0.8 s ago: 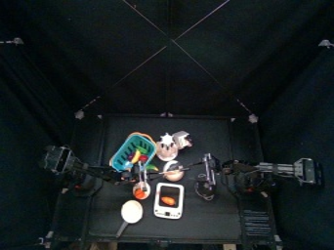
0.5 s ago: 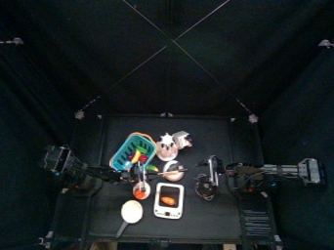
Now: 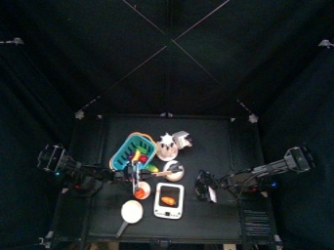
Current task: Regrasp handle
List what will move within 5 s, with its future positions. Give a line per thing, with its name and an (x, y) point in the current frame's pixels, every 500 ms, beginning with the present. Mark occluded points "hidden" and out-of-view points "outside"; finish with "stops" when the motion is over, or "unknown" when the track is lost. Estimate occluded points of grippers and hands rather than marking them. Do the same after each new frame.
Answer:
orange toy carrot: (168, 200) (168, 200) (168, 200) (168, 202) (168, 198) (168, 195) (169, 193) (169, 194) stops
robot's right gripper: (196, 193) (181, 201) (174, 204) (171, 202) (172, 197) (173, 193) (173, 192) (173, 194) (172, 194) (172, 192) (172, 195)

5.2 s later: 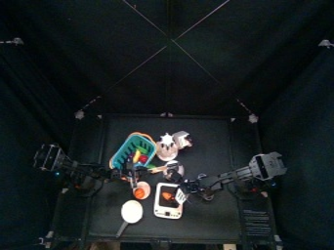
robot's right gripper: (172, 197) (175, 197) (175, 200) (174, 196) (173, 196) (173, 199) (173, 201) (172, 204) (174, 201) (176, 199) (183, 197)

